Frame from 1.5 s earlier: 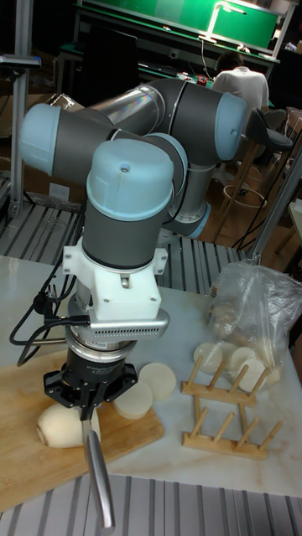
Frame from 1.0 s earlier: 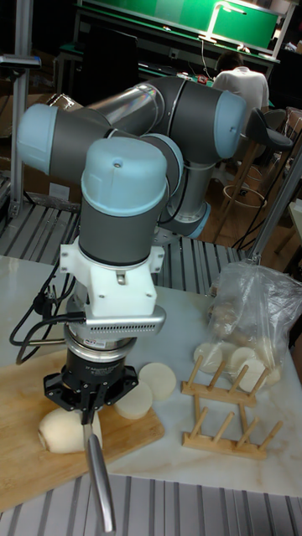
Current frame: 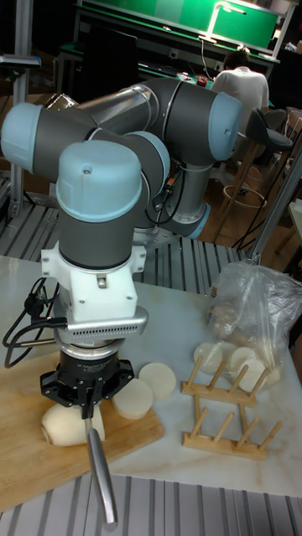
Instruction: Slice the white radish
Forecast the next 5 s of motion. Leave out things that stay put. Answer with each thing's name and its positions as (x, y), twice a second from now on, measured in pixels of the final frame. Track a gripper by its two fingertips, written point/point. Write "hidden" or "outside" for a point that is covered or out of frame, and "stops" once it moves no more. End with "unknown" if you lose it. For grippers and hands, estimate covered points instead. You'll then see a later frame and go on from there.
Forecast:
steel kitchen knife: (97, 456) (99, 456) (100, 457) (101, 456) (101, 451) (100, 447) (100, 444) (99, 441) (98, 450) (97, 462) (97, 469)
white radish: (73, 424) (74, 425) (75, 425) (76, 424) (76, 420) (75, 416) (75, 413) (74, 409) (75, 413) (76, 418) (76, 421)
black two-finger gripper: (84, 419)/(91, 418) (86, 419)/(93, 418) (87, 418)/(94, 417) (88, 418)/(95, 417) (88, 414)/(95, 413) (86, 410)/(94, 409) (84, 405)/(94, 403) (81, 400)/(94, 398) (83, 403)/(95, 401) (85, 407)/(97, 405) (86, 410)/(98, 409)

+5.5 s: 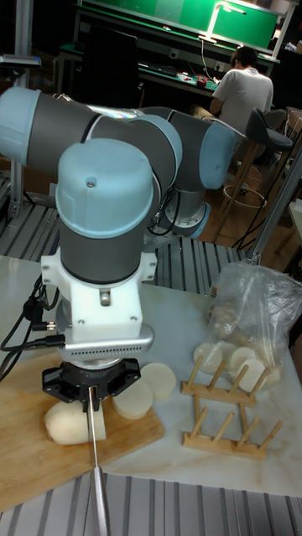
steel kitchen knife: (97, 469) (96, 467) (97, 463) (99, 460) (100, 461) (109, 463) (117, 463) (121, 460) stops
white radish: (76, 421) (78, 420) (79, 416) (80, 412) (79, 417) (83, 425) (89, 427) (92, 425) stops
black two-finger gripper: (85, 412)/(97, 411) (88, 408)/(96, 408) (90, 403)/(97, 402) (91, 399)/(97, 398) (89, 403)/(96, 402) (94, 408)/(101, 406) (95, 404)/(106, 400) (92, 395)/(109, 388) (93, 396)/(110, 389) (95, 397)/(111, 391) (96, 399)/(112, 393)

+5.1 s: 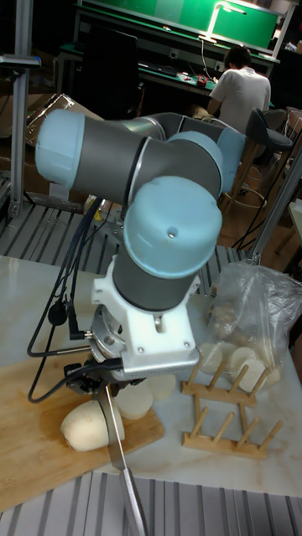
steel kitchen knife: (121, 460) (120, 458) (120, 455) (119, 453) (117, 453) (115, 452) (122, 455) (130, 457) (138, 460) (136, 457) (135, 453)
white radish: (92, 425) (92, 421) (92, 418) (90, 416) (85, 416) (79, 417) (85, 423) (91, 428) (97, 433) (95, 432) (92, 431)
black two-finger gripper: (96, 399)/(112, 394) (98, 395)/(111, 390) (100, 390)/(111, 387) (100, 387)/(109, 384) (91, 387)/(100, 384) (83, 387)/(91, 383) (86, 394)/(95, 390) (90, 400)/(98, 396) (94, 407)/(101, 402) (90, 406)/(98, 401) (86, 406)/(94, 401)

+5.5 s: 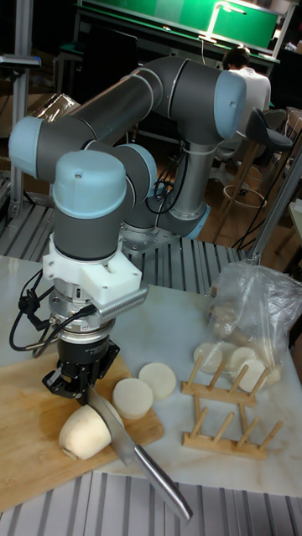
steel kitchen knife: (133, 449) (133, 451) (131, 447) (129, 443) (129, 442) (128, 441) (127, 441) (127, 440) (128, 441) (129, 442) (127, 445)
white radish: (90, 430) (90, 430) (88, 426) (86, 422) (87, 422) stops
black two-finger gripper: (83, 405)/(90, 400) (84, 406)/(91, 400) (82, 401)/(89, 396) (80, 396)/(88, 391) (76, 393)/(85, 388) (72, 390)/(81, 384) (68, 387)/(78, 380) (66, 389)/(78, 381) (73, 394)/(85, 386) (81, 399)/(92, 392) (86, 400)/(95, 394)

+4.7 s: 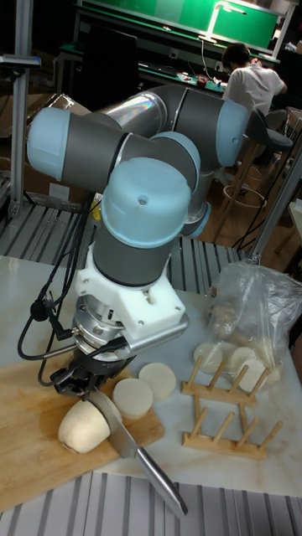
steel kitchen knife: (129, 442) (126, 447) (123, 452) (120, 455) (118, 447) (117, 439) (116, 438) (119, 447) (121, 456) (123, 460) (126, 456)
white radish: (89, 424) (87, 423) (86, 423) (84, 422) (82, 419) (80, 417) (81, 418) (84, 426) (87, 434) (86, 438) (81, 438)
black two-finger gripper: (84, 401)/(94, 394) (87, 399)/(96, 393) (89, 397)/(97, 393) (91, 396)/(98, 392) (84, 390)/(92, 386) (78, 384)/(85, 381) (76, 384)/(83, 381) (79, 393)/(86, 389) (82, 401)/(90, 397) (86, 405)/(93, 401) (88, 401)/(95, 397)

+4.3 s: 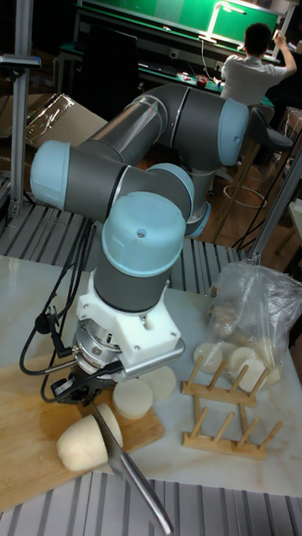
steel kitchen knife: (122, 462) (125, 457) (127, 453) (124, 442) (121, 431) (117, 441) (113, 449) (109, 447) (107, 450) (104, 453) (101, 455)
white radish: (89, 439) (83, 438) (77, 438) (67, 427) (57, 417) (57, 418) stops
round white radish slice: (109, 428) (110, 430) (112, 433) (108, 422) (104, 411) (104, 420) (105, 427) stops
black two-finger gripper: (84, 406)/(92, 402) (87, 403)/(94, 399) (90, 399)/(97, 395) (86, 388)/(93, 384) (83, 376)/(90, 373) (80, 385)/(87, 381) (78, 392)/(85, 388) (76, 392)/(83, 389) (75, 393)/(83, 390) stops

